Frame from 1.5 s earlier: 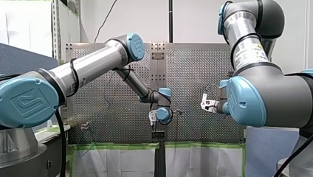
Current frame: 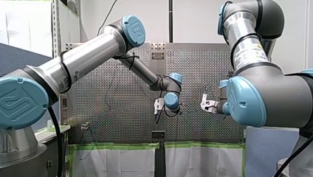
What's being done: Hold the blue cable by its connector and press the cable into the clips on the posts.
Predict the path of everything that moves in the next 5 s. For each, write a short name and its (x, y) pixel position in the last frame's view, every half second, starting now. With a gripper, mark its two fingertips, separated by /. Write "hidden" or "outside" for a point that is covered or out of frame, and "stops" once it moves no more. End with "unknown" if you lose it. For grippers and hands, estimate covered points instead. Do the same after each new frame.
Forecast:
left gripper: (180, 104)/(179, 107) (182, 105)/(182, 108) (184, 109)/(183, 112) (184, 109)/(183, 112) (183, 106)/(182, 109) (181, 98)/(181, 101) (178, 91)/(178, 94) (173, 83)/(172, 86) (167, 77)/(166, 80) (158, 73)/(158, 76) (149, 72)/(149, 75)
right gripper: (213, 104)/(213, 107) (213, 104)/(213, 107) (213, 104)/(213, 108) (214, 104)/(214, 108) (214, 105)/(214, 108) (214, 105)/(214, 108) (214, 105)/(214, 108) (214, 105)/(214, 108) (215, 105)/(215, 108) (217, 100)/(217, 103) (218, 91)/(218, 95)

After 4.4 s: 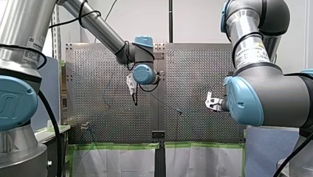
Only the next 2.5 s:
left gripper: (160, 73)/(159, 76) (151, 72)/(150, 75) (146, 73)/(146, 76) stops
right gripper: (217, 102)/(217, 105) (218, 93)/(218, 96) (218, 89)/(218, 93) stops

